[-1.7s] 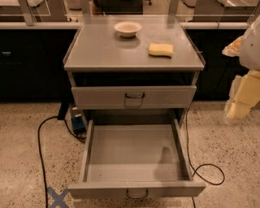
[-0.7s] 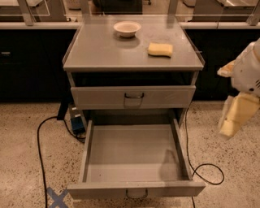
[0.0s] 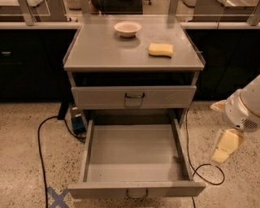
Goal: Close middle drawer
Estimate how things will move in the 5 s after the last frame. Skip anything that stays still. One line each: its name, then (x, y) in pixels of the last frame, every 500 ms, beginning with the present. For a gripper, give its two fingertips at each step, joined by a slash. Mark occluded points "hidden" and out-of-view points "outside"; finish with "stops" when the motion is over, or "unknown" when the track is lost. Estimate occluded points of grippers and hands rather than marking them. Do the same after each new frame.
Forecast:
robot gripper with yellow fingers: (212, 106)/(215, 163) (207, 114)/(212, 171) (205, 131)/(211, 187) (197, 153)/(204, 203) (192, 164)/(200, 206) (187, 171)/(196, 206) (176, 182)/(188, 206) (167, 191)/(179, 206) (160, 196)/(172, 206) (154, 198)/(167, 206) (153, 193)/(164, 206)

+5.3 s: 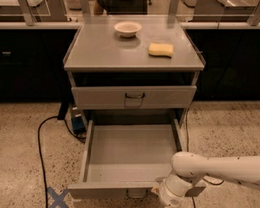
grey drawer with metal handle: (134, 158) (134, 151) (134, 149) (134, 144) (134, 142) (134, 142) (134, 141) (133, 136) (133, 131) (133, 130) (133, 125)
robot gripper with yellow fingers: (152, 190)/(162, 206) (147, 183)/(159, 206) (146, 177)/(158, 206) (145, 167)/(155, 205) (145, 163)/(154, 204) (142, 164)/(152, 202) (141, 162)/(150, 196) (142, 157)/(151, 192) (143, 152)/(151, 189) (141, 151)/(149, 184) (138, 145)/(145, 177)

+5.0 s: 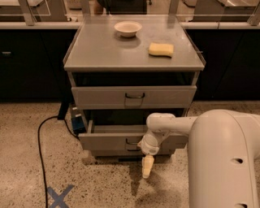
grey drawer with metal handle: (133, 125) (133, 125) (133, 124) (133, 124) (133, 124) (133, 123) (133, 121) (133, 121) (132, 119) stops
robot gripper with yellow fingers: (138, 145)/(145, 177) (138, 143)/(146, 175) (140, 136)/(146, 170) (141, 134)/(146, 167) (142, 135)/(147, 169) (143, 136)/(147, 169) (142, 132)/(145, 165) (141, 132)/(145, 164) (139, 129)/(143, 160) (139, 128)/(143, 158) (136, 124)/(140, 154)

